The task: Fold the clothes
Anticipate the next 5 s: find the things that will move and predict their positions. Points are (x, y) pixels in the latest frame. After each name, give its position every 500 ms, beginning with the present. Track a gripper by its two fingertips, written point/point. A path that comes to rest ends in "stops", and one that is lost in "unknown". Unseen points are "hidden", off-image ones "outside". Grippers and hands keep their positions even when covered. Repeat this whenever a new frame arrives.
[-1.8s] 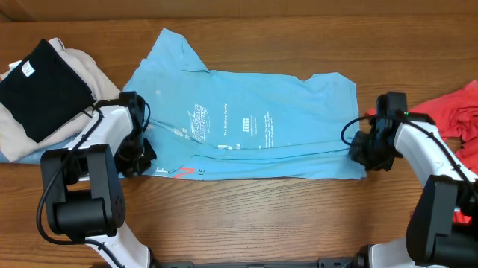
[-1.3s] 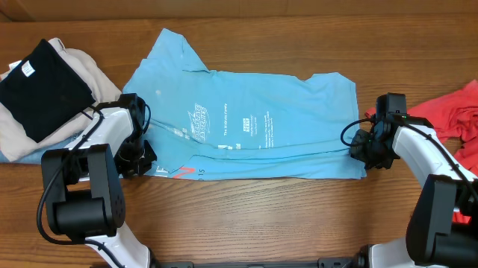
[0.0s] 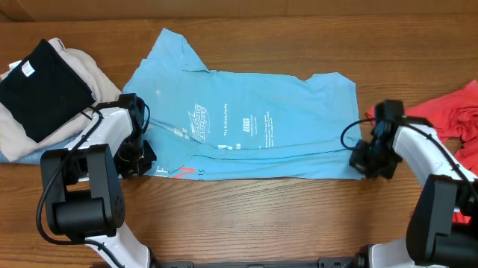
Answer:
robot's left gripper: (130, 179)/(139, 175) (130, 179)/(139, 175) (130, 179)/(139, 175) (130, 179)/(139, 175) (129, 179)/(140, 175) (135, 170)/(148, 164) (133, 171)/(152, 162) stops
robot's right gripper: (359, 170)/(360, 170) (352, 146)/(353, 146) (355, 163)/(356, 164) (365, 165)/(367, 166) (323, 133)/(327, 133) (271, 148)/(277, 143) (241, 161)/(247, 151) (241, 164)/(246, 156) (245, 159)/(247, 155) (248, 145)/(248, 145) (258, 136)/(266, 126)

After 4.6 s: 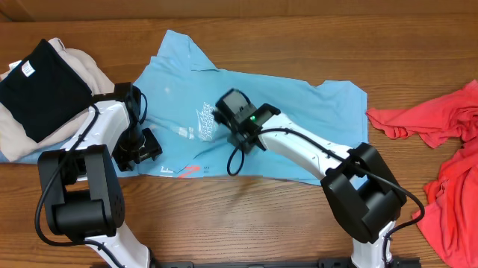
light blue t-shirt: (240, 122) (240, 122) (240, 122) (240, 122) (240, 122) (239, 123) (238, 124) (237, 125) (237, 130) (238, 137) (238, 140)
robot's left gripper: (132, 170)/(153, 160) (132, 170)/(153, 159) (132, 170)/(153, 159) (132, 170)/(153, 159) (132, 170)/(153, 159) (132, 169)/(153, 159) (132, 165)/(153, 155) (133, 168)/(153, 158) (134, 190)/(153, 180) (136, 197)/(153, 188) (141, 194)/(152, 188)
robot's right gripper: (245, 132)/(247, 130) (264, 138)/(271, 130) (283, 150)/(291, 146) (287, 152)/(295, 148) (314, 135)/(320, 134) (338, 132)/(345, 132) (340, 155)/(350, 156) (337, 166)/(348, 168) (347, 177)/(357, 180) (352, 178)/(362, 181) (352, 178)/(362, 181)

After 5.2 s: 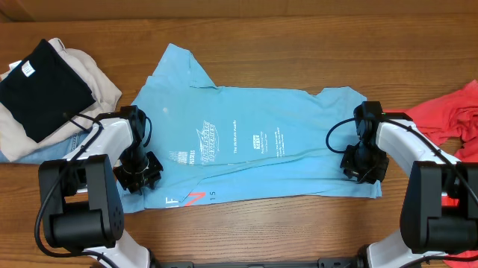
robot's left gripper: (141, 194)/(151, 188) (135, 182)/(146, 175) (139, 164)/(139, 164) (144, 131)/(145, 131) (154, 115)/(155, 115) (159, 129)/(159, 128) (140, 166)/(140, 166) (137, 191)/(138, 191) (128, 168)/(146, 159) (128, 85)/(156, 80) (136, 61)/(161, 60)
robot's right gripper: (351, 177)/(362, 181) (351, 177)/(362, 181) (351, 177)/(362, 181) (351, 177)/(362, 181) (351, 177)/(363, 181) (351, 177)/(363, 181) (351, 177)/(364, 181) (351, 177)/(364, 181) (353, 172)/(368, 177) (354, 136)/(378, 144) (353, 141)/(377, 148)

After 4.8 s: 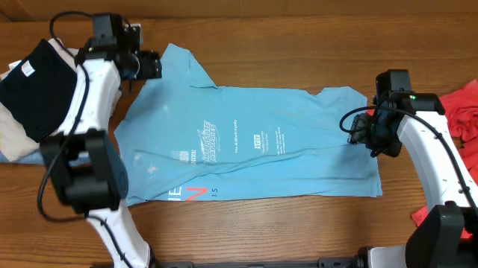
robot's left gripper: (134, 69)/(160, 66) (143, 72)/(166, 71) (161, 84)/(163, 84) (161, 94)/(162, 94) (162, 96)/(162, 96) (162, 96)/(162, 96) (157, 85)/(157, 84) stops
robot's right gripper: (353, 140)/(378, 148) (353, 141)/(377, 149) (353, 134)/(376, 141) (347, 89)/(373, 93) (337, 84)/(363, 86) (342, 93)/(351, 93) (344, 94)/(357, 95) (344, 91)/(360, 92) (346, 90)/(357, 90) (347, 93)/(353, 93) (354, 99)/(354, 99)

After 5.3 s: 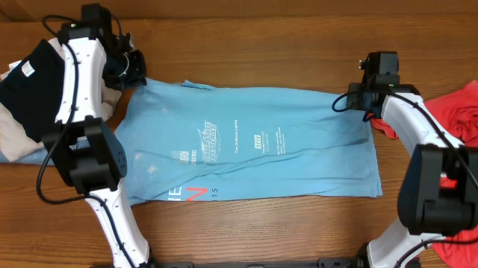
light blue t-shirt: (243, 142) (244, 148) (246, 154) (247, 159) (247, 163) (247, 167) stops
robot's left gripper: (145, 83)/(145, 83) (133, 106)/(133, 106) (131, 115)/(131, 115) (131, 133)/(131, 133) (133, 158)/(133, 158) (133, 172)/(134, 172) (133, 175)/(133, 175) (130, 181)/(137, 180) (128, 177)/(141, 173) (133, 171)/(145, 167) (133, 171)/(146, 167)
robot's right gripper: (361, 99)/(361, 99) (362, 124)/(362, 124) (363, 128)/(363, 128) (368, 131)/(368, 131) (369, 142)/(370, 142) (369, 145)/(371, 145) (367, 153)/(370, 153) (362, 150)/(372, 151) (360, 148)/(373, 149) (360, 161)/(364, 161) (360, 172)/(368, 173)

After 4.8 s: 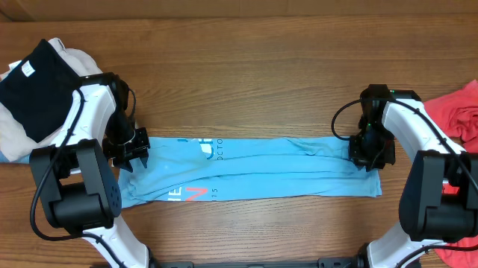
light blue t-shirt: (247, 168) (247, 168) (247, 168) (247, 168) (247, 168) (249, 169) (251, 169) (251, 169) (250, 169) (253, 168) (264, 161)
robot's left gripper: (133, 171)/(146, 167) (133, 171)/(146, 167) (131, 171)/(148, 165) (131, 170)/(148, 164) (131, 170)/(149, 164) (131, 170)/(149, 164) (130, 170)/(149, 164) (130, 170)/(149, 164) (130, 170)/(149, 164) (132, 170)/(149, 164) (132, 150)/(150, 143)
robot's right gripper: (360, 171)/(367, 171) (361, 170)/(367, 171) (367, 156)/(389, 165) (353, 159)/(380, 170) (353, 161)/(366, 167) (354, 161)/(377, 171) (355, 160)/(381, 172) (360, 150)/(390, 163) (359, 159)/(376, 167) (363, 159)/(364, 160) (380, 139)/(381, 139)

